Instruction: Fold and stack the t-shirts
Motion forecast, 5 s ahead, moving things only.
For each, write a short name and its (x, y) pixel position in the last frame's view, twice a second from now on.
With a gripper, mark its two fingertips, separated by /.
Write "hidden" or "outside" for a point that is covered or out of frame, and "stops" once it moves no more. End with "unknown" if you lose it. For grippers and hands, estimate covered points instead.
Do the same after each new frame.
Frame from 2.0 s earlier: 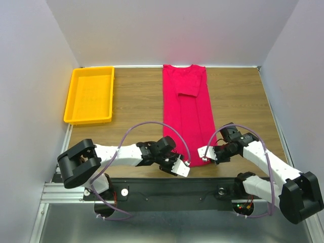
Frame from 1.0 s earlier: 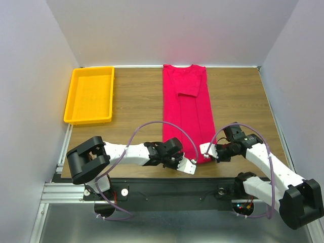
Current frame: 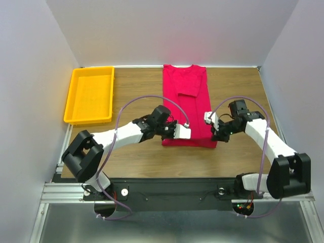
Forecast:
crimson t-shirt: (188, 107) (188, 103) (187, 99) (187, 99) (187, 98) stops
robot's left gripper: (177, 133)/(177, 133) (179, 110)/(179, 110) (176, 105)/(176, 105) (178, 99)/(178, 99) (176, 98)/(176, 98) (176, 96)/(176, 96) (175, 94)/(175, 94) (175, 93)/(175, 93) (172, 82)/(176, 88) (170, 76)/(175, 82) (180, 104)/(184, 106)
robot's right gripper: (211, 140)/(211, 140) (209, 117)/(209, 117) (206, 107)/(206, 107) (206, 105)/(206, 105) (205, 102)/(205, 102) (204, 100)/(204, 100) (205, 98)/(205, 98) (205, 98)/(205, 98) (206, 93)/(209, 92) (207, 91)/(208, 90) (204, 108)/(204, 108)

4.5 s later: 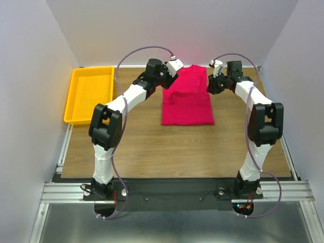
robot's left gripper: (170, 76)/(175, 82) (180, 104)/(184, 106) (174, 101)/(178, 103) (166, 90)/(171, 92) (156, 83)/(163, 87) (156, 121)/(163, 123) (158, 122)/(165, 123) (160, 121)/(163, 129) (163, 118)/(165, 126) (165, 120)/(166, 122) (166, 121)/(166, 122)
robot's right gripper: (207, 91)/(208, 90) (204, 108)/(204, 108) (203, 112)/(203, 112) (204, 114)/(204, 114) (207, 107)/(210, 103) (211, 131)/(212, 124) (211, 131)/(213, 124) (210, 127)/(211, 120) stops

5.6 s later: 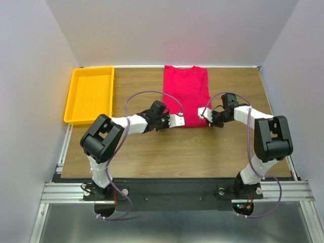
crimson t-shirt: (187, 97) (188, 114) (187, 128) (187, 127) (185, 125) (184, 123) (183, 121) (183, 120) (183, 119) (183, 119) (181, 117)
robot's left gripper: (166, 123)/(166, 124) (175, 138)/(175, 138) (170, 141)/(170, 141) (160, 118)/(160, 119) (159, 111)/(159, 112) (160, 107)/(160, 107) (160, 105)/(161, 106) (157, 94)/(162, 103) (153, 82)/(162, 90) (165, 103)/(172, 107) (160, 99)/(167, 101)
robot's right gripper: (209, 125)/(209, 125) (216, 134)/(216, 134) (221, 136)/(221, 136) (214, 118)/(214, 118) (208, 109)/(208, 109) (207, 107)/(207, 107) (206, 107)/(206, 107) (206, 104)/(211, 99) (202, 99)/(203, 99) (198, 106)/(198, 106) (204, 106)/(204, 106)

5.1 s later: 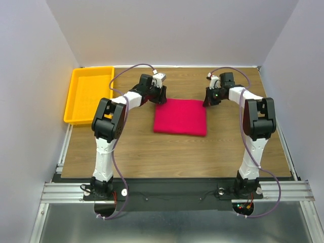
crimson t-shirt: (180, 117) (181, 116) (181, 116) (181, 117) (181, 117) (181, 117) (181, 117) (191, 112) (214, 102) (234, 97) (236, 97)
robot's left gripper: (160, 98)/(167, 101) (152, 80)/(161, 84) (162, 128)/(168, 129) (162, 131)/(167, 132) (145, 104)/(158, 109) (122, 111)/(139, 114) (122, 113)/(139, 115) (122, 114)/(139, 116) (125, 115)/(141, 118) (128, 115)/(144, 119) (128, 115)/(143, 118)
robot's right gripper: (204, 105)/(204, 105) (206, 99)/(207, 99) (201, 129)/(201, 129) (201, 135)/(201, 135) (205, 118)/(209, 115) (201, 117)/(209, 118) (198, 119)/(201, 120) (209, 114)/(209, 114) (235, 103)/(235, 103) (254, 101)/(256, 101) (257, 101)/(264, 100)

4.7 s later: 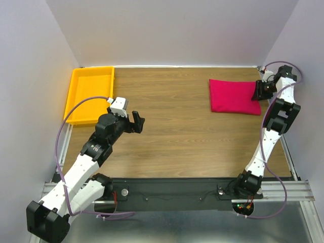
robot's left gripper: (128, 115)/(144, 119) (127, 114)/(143, 118) (126, 114)/(142, 118) (126, 114)/(142, 117) (127, 114)/(142, 118) (127, 114)/(142, 118) (127, 114)/(142, 118) (127, 103)/(143, 108) (127, 108)/(143, 112) (128, 110)/(143, 114) (117, 106)/(134, 108)
robot's right gripper: (254, 101)/(259, 101) (260, 99)/(268, 98) (223, 102)/(225, 100) (214, 104)/(215, 104) (208, 108)/(209, 108) (212, 110)/(212, 110) (214, 111)/(216, 109) (224, 98)/(229, 95) (224, 113)/(224, 113) (220, 110)/(220, 110) (237, 95)/(256, 93)

